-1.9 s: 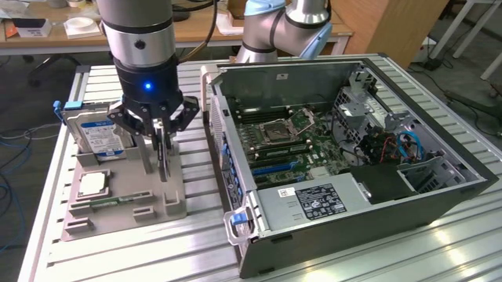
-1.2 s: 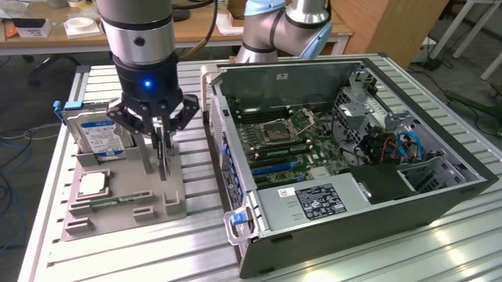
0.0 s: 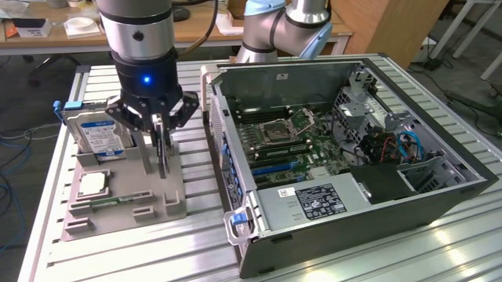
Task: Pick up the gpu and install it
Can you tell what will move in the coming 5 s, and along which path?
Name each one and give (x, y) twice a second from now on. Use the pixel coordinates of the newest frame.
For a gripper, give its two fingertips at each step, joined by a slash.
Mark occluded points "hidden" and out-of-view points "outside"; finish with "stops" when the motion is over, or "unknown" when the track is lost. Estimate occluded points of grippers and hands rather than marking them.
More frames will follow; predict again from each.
graphics card: (162, 143) (162, 143) (161, 142) (161, 141) (160, 139) (160, 138) (160, 136) (160, 135) (159, 133) stops
gripper: (167, 145)/(157, 146) (167, 144)/(157, 145) (167, 143)/(157, 144) (166, 142)/(156, 143) (166, 140)/(156, 142) (166, 139)/(156, 140) (166, 138)/(155, 139) (165, 135)/(155, 136) (165, 134)/(155, 135) stops

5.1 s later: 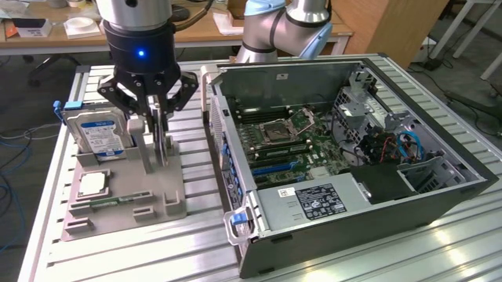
graphics card: (158, 129) (158, 128) (158, 126) (158, 124) (158, 122) (158, 122) stops
gripper: (164, 131)/(154, 132) (164, 129)/(153, 130) (164, 128)/(153, 129) (163, 126)/(153, 127) (163, 125)/(152, 125) stops

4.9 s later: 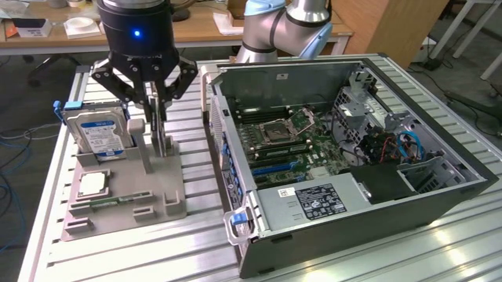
graphics card: (157, 118) (156, 117) (156, 115) (156, 113) (156, 111) (155, 109) (155, 106) (154, 104) (154, 102) stops
gripper: (163, 121)/(152, 122) (162, 120)/(151, 121) (162, 118)/(151, 119) (162, 117)/(151, 118) (161, 115)/(150, 116) (161, 113)/(150, 114) (161, 111)/(149, 112) (160, 109)/(149, 110) stops

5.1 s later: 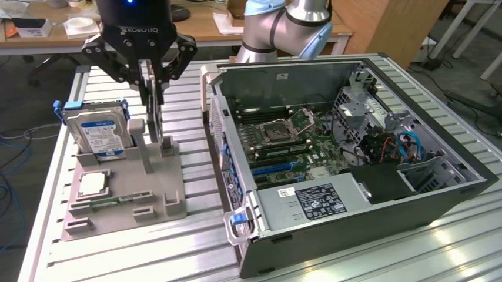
graphics card: (153, 99) (152, 98) (152, 97) (152, 96) (152, 94) (151, 93) (151, 91) (151, 90) (154, 89) (158, 89) (160, 89)
gripper: (160, 105)/(148, 106) (159, 103)/(147, 104) (159, 102)/(147, 103) (159, 101)/(147, 102) (159, 100)/(147, 101) (158, 99)/(147, 100) (158, 97)/(146, 98) (158, 96)/(146, 97) (160, 95)/(148, 96) (164, 95)/(153, 96) (166, 95)/(154, 96)

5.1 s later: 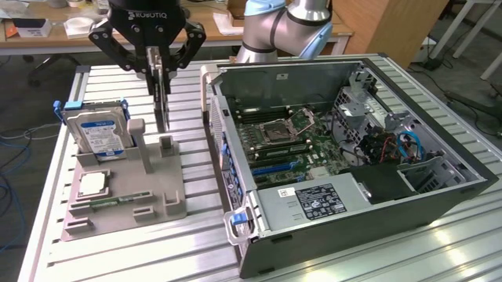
graphics card: (160, 89) (161, 89) (163, 88) (166, 88) (169, 88) (170, 88) (171, 88) (175, 88) (178, 88) stops
gripper: (166, 95)/(154, 96) (167, 95)/(155, 95) (168, 95)/(157, 95) (171, 94)/(159, 95) (174, 94)/(162, 95) (176, 94)/(164, 94) (177, 94)/(165, 94) (180, 93)/(168, 94) (182, 93)/(171, 94) stops

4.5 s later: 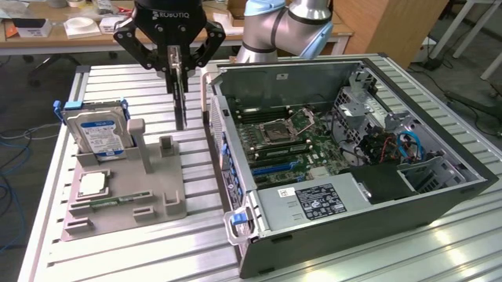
graphics card: (179, 88) (181, 87) (184, 87) (186, 87) (189, 87) (192, 86) (195, 86) (201, 86) (207, 85) (213, 85) (219, 85)
gripper: (183, 93)/(172, 94) (185, 93)/(174, 94) (188, 93)/(177, 93) (190, 92)/(179, 93) (192, 92)/(181, 93) (195, 92)/(184, 93) (198, 92)/(187, 92) (201, 92)/(190, 92) (205, 91)/(194, 92) (211, 91)/(200, 91) (219, 90)/(209, 90)

